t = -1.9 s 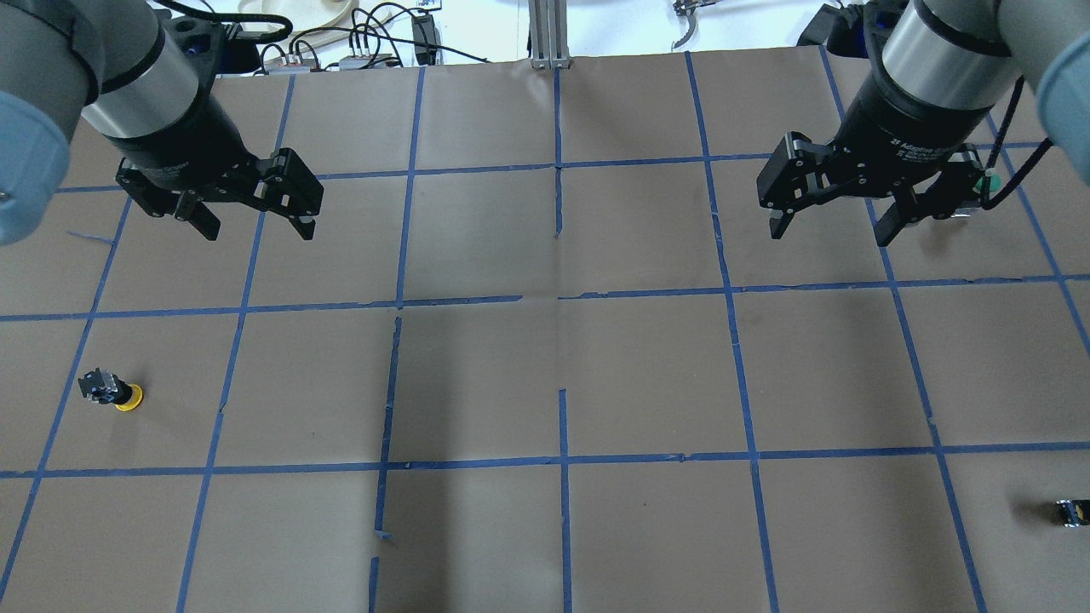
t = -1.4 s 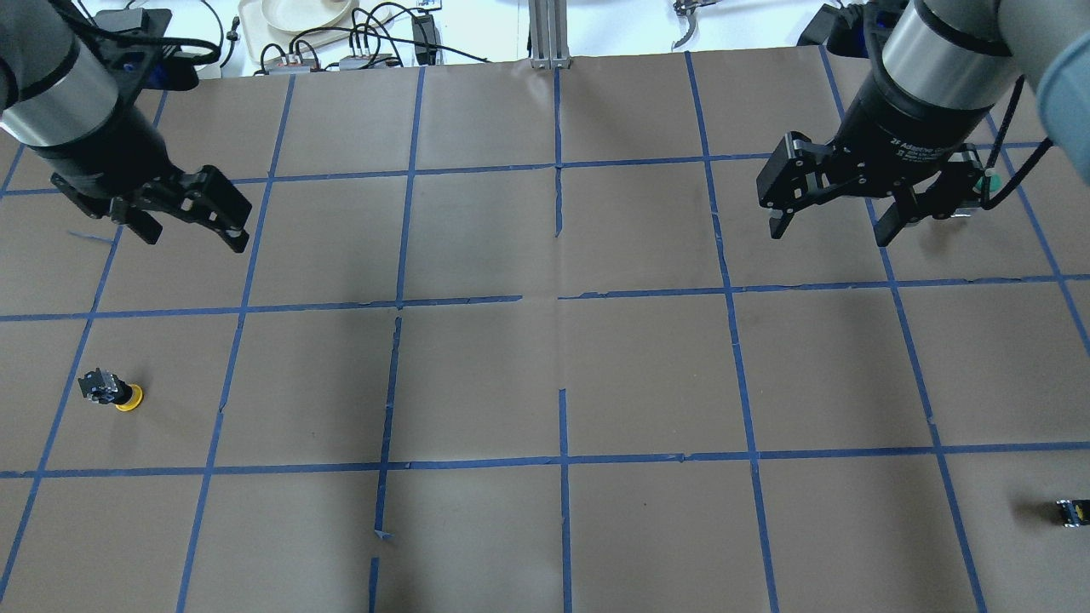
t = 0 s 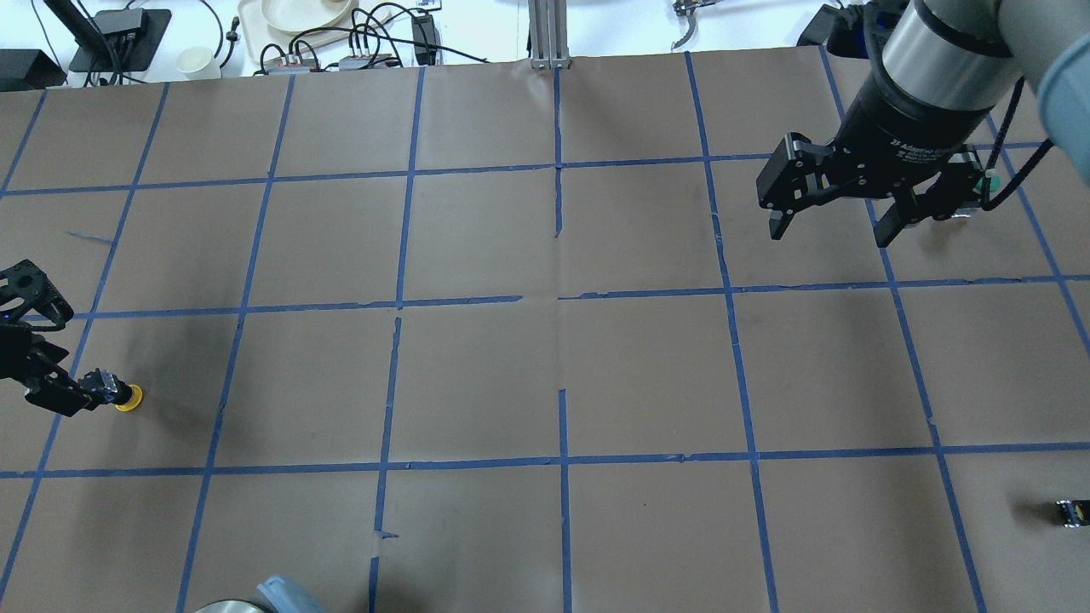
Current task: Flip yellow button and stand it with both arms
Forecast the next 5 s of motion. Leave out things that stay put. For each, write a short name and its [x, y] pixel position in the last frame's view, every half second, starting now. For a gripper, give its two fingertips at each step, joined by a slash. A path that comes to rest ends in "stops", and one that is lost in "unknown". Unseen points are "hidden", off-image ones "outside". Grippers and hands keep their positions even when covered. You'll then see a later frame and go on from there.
yellow push button: [111, 392] [111, 392] [111, 392] [115, 388] [121, 383] [127, 377] [211, 369] [327, 342] [420, 276] [494, 202] [532, 167]
robot's left gripper: [62, 359]/[97, 401] [79, 357]/[111, 399] [86, 363]/[113, 401] [92, 367]/[116, 402] [99, 375]/[112, 395] [105, 361]/[118, 380] [193, 355]/[205, 370] [312, 335]/[321, 340] [405, 276]/[408, 266] [481, 208]/[476, 186] [517, 174]/[507, 148]
robot's right gripper: [778, 232]/[875, 239] [777, 232]/[874, 240] [777, 233]/[874, 240] [778, 237]/[874, 243] [755, 234]/[848, 247] [750, 236]/[843, 250] [745, 223]/[838, 248] [699, 183]/[777, 238] [652, 129]/[707, 206] [626, 119]/[670, 205] [582, 118]/[620, 212]

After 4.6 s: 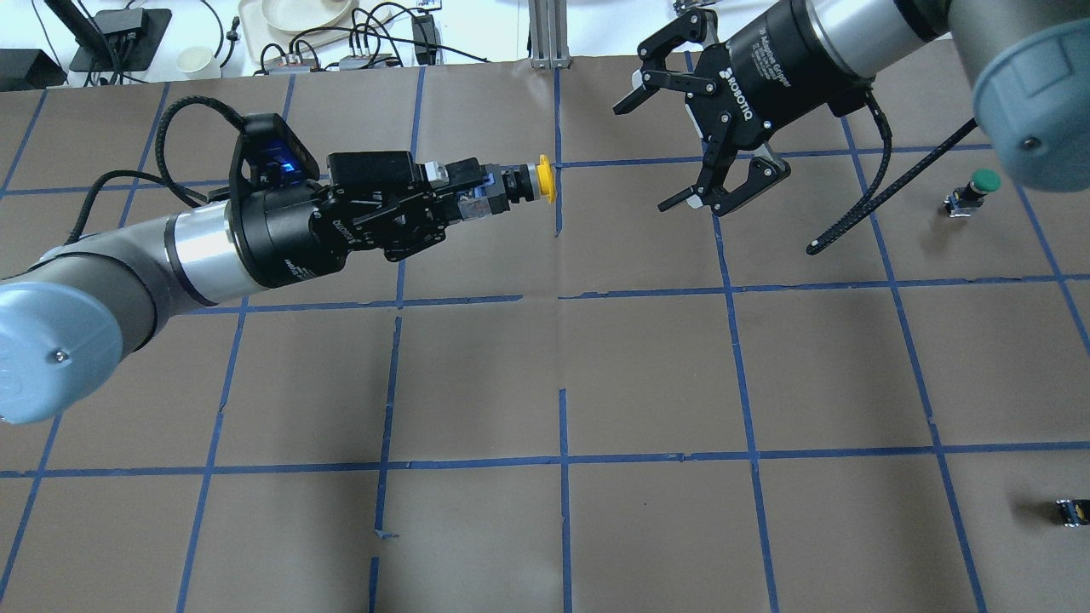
yellow push button: [511, 186] [535, 165] [535, 165] [535, 165] [535, 165] [537, 165] [557, 157] [656, 154] [836, 228] [989, 290] [1055, 322]
robot's left gripper: [493, 194]/[486, 171] [518, 174]/[509, 148] [519, 174]/[510, 148] [519, 173]/[510, 147] [520, 173]/[510, 147] [521, 175]/[511, 149] [513, 195]/[489, 135] [500, 223]/[498, 161] [450, 228]/[483, 176] [351, 220]/[412, 187] [261, 198]/[346, 194]
robot's right gripper: [619, 116]/[661, 205] [575, 117]/[613, 212] [560, 104]/[595, 206] [549, 109]/[582, 209] [545, 134]/[567, 201] [547, 149]/[562, 195] [569, 141]/[582, 186] [662, 130]/[676, 171] [832, 197]/[860, 227] [981, 260]/[1015, 273] [1055, 306]/[1082, 296]

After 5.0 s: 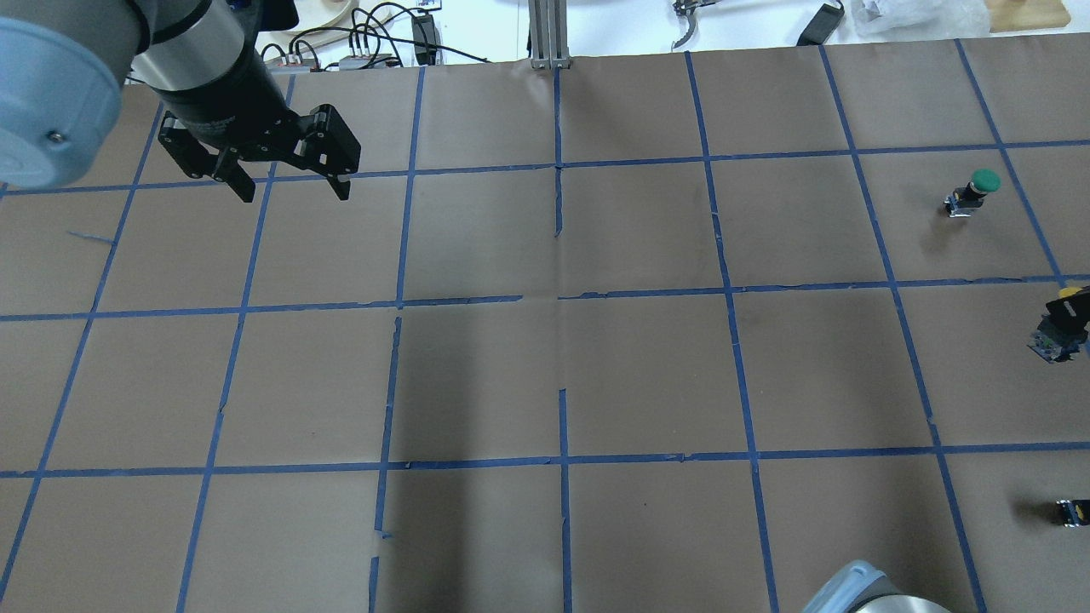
yellow push button: [1061, 325] [1038, 318] [1033, 326] [1028, 334] [1022, 342] stops
robot's left gripper: [257, 196]/[343, 193] [217, 188]/[308, 185] [219, 183]/[309, 171] [220, 192]/[310, 179] [220, 192]/[310, 179] [220, 192]/[311, 178] [220, 192]/[311, 178] [219, 191]/[310, 178] [222, 186]/[313, 171] stops
robot's right gripper: [1055, 307]/[1081, 296] [1032, 307]/[1052, 286] [1016, 315]/[1031, 292] [1013, 328]/[1026, 305] [1019, 339]/[1033, 317] [1019, 345]/[1035, 320] [1067, 325]/outside [1054, 288]/outside [945, 221]/[1033, 238] [804, 218]/[900, 235] [774, 229]/[870, 242]

